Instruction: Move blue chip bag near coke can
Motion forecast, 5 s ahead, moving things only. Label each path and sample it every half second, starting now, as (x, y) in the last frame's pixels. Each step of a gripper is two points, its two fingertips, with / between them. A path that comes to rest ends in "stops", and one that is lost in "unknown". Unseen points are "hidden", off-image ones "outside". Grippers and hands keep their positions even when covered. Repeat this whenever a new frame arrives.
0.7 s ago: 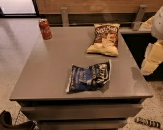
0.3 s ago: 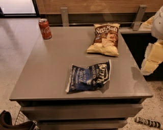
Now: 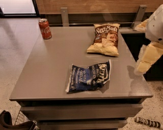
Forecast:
blue chip bag: (89, 77) (89, 77) (89, 77) (89, 77) (88, 77) (87, 76) (88, 74) (88, 72) (88, 59) (86, 44) (80, 33)
robot gripper: (138, 73)/(135, 29) (117, 76)/(114, 35) (105, 80)/(102, 44) (96, 86)/(95, 53) (88, 91)/(87, 62) (85, 86)/(87, 66) (84, 81)/(86, 69) (85, 78)/(86, 66) (85, 64)/(87, 53) (83, 48)/(85, 38) (78, 38)/(80, 27)

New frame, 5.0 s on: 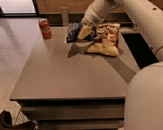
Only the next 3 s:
blue chip bag: (80, 33) (76, 27) (71, 21) (64, 23) (63, 24) (62, 27) (63, 35)
robot gripper: (78, 38)/(80, 27) (74, 32)/(76, 22) (70, 26)/(71, 17) (63, 28)/(65, 18) (61, 29)/(63, 20) (61, 30)/(62, 20) (60, 34)/(61, 18)

